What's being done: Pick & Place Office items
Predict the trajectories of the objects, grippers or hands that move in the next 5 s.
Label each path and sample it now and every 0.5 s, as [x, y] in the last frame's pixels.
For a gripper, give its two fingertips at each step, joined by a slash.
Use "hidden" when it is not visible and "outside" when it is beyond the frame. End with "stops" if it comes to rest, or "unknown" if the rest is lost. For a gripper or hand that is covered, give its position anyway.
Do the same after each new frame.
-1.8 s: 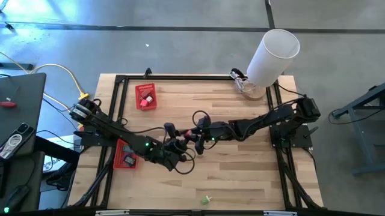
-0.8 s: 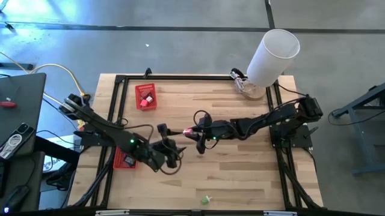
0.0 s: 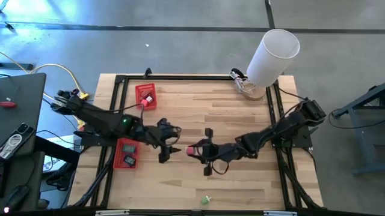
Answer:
small pink stamp: [191, 151] [191, 150] [190, 149] [190, 149] [191, 149] [191, 149] [190, 147] [189, 140] [179, 119] hidden [153, 91]
robot's left gripper: [179, 137]/[181, 150] [185, 145]/[184, 156] [189, 143]/[189, 151] [193, 149]/[192, 157] [195, 151]/[193, 158] [195, 154]/[194, 157] [195, 154]/[194, 157] [194, 146]/[194, 149] [182, 117]/[184, 121] [160, 104]/[164, 107] [143, 97]/[147, 99]
robot's right gripper: [188, 153]/[188, 147] [190, 153]/[190, 147] [188, 153]/[189, 147] [188, 150]/[189, 144] [189, 149]/[189, 144] [189, 150]/[189, 144] [190, 159]/[190, 147] [198, 165]/[200, 151] [201, 164]/[202, 151] [202, 157]/[204, 146] [202, 158]/[204, 147]

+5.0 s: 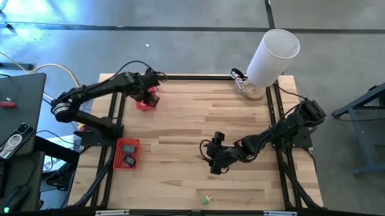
small pink stamp: [153, 91] [150, 91] [149, 97] [149, 103] stops
robot's left gripper: [143, 97]/[147, 99] [139, 96]/[143, 97] [142, 99]/[146, 101] [143, 99]/[147, 101] [143, 98]/[147, 100] [142, 98]/[148, 101] [140, 95]/[147, 100] [144, 94]/[150, 99] [153, 111]/[158, 118] [156, 129]/[160, 139] [160, 132]/[164, 142]
robot's right gripper: [202, 158]/[204, 147] [202, 158]/[204, 147] [202, 158]/[204, 147] [202, 158]/[204, 147] [202, 158]/[204, 147] [202, 158]/[204, 147] [202, 158]/[204, 147] [206, 166]/[206, 155] [219, 186]/[216, 175] [225, 192]/[223, 180] [227, 198]/[224, 187]

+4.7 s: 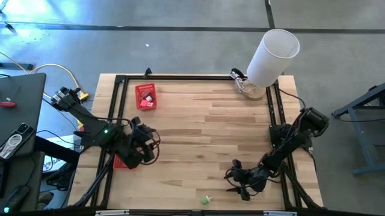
robot's left gripper: [157, 130]/[161, 140] [168, 138]/[172, 147] [175, 147]/[177, 157] [176, 144]/[178, 154] stops
robot's right gripper: [226, 190]/[224, 179] [226, 199]/[223, 188] [224, 197]/[221, 186] [218, 195]/[215, 184] [214, 196]/[210, 185] [214, 199]/[210, 188] [215, 201]/[210, 190] [215, 203]/[209, 193] [211, 202]/[205, 192] stops

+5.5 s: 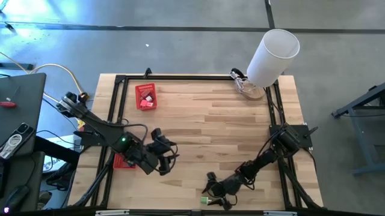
small green and white stamp: [205, 200] [205, 200] [205, 200] [204, 199] [204, 198] [204, 197] [205, 196] [208, 185] [205, 176] [197, 163] [190, 158]
robot's left gripper: [177, 144]/[180, 154] [178, 147]/[181, 157] [179, 152]/[181, 163] [180, 153]/[182, 164] [180, 153]/[182, 164] [181, 153]/[182, 163] [181, 153]/[182, 163] [184, 154]/[184, 165] [191, 151]/[190, 161] [196, 140]/[193, 148] [190, 143]/[186, 149]
robot's right gripper: [211, 206]/[206, 196] [212, 206]/[208, 195] [208, 204]/[205, 192] [204, 199]/[202, 188] [203, 197]/[201, 186] [202, 196]/[201, 190] [203, 196]/[202, 191] [205, 186]/[205, 181] [201, 178]/[201, 173] [192, 164]/[194, 159] [187, 159]/[188, 154]

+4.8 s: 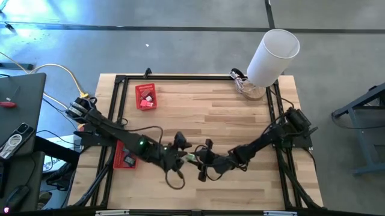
small green and white stamp: [192, 157] [188, 160] [188, 156] [188, 152] [186, 147] [185, 148] [178, 136] [170, 125] hidden hidden hidden
robot's left gripper: [193, 146]/[189, 152] [186, 144]/[183, 150] [185, 143]/[184, 150] [189, 143]/[187, 149] [189, 143]/[188, 148] [189, 144]/[188, 148] [188, 142]/[188, 146] [174, 130]/[174, 134] [148, 91]/[151, 95] [144, 94]/[148, 97] [146, 97]/[149, 99]
robot's right gripper: [188, 159]/[190, 154] [184, 162]/[185, 157] [186, 163]/[186, 157] [184, 155]/[185, 150] [183, 150]/[184, 145] [182, 152]/[184, 142] [189, 157]/[192, 142] [198, 155]/[203, 141] [200, 159]/[205, 145] [205, 161]/[211, 148] [206, 161]/[212, 147]

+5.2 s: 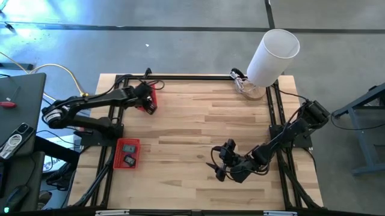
robot's left gripper: [145, 98]/[149, 101] [147, 98]/[151, 102] [149, 94]/[153, 98] [156, 100]/[160, 105] [160, 110]/[161, 113] [145, 107]/[145, 107] [131, 104]/[131, 104] [137, 111]/[137, 111] [146, 115]/[146, 115] [150, 120]/[150, 120] [151, 124]/[151, 124]
robot's right gripper: [207, 162]/[212, 149] [207, 162]/[212, 149] [207, 162]/[212, 149] [205, 161]/[210, 147] [207, 156]/[208, 152] [223, 145]/[223, 145] [245, 132]/[245, 131] [248, 133]/[248, 133] [246, 134]/[246, 134] [247, 141]/[247, 141] [242, 129]/[242, 129]

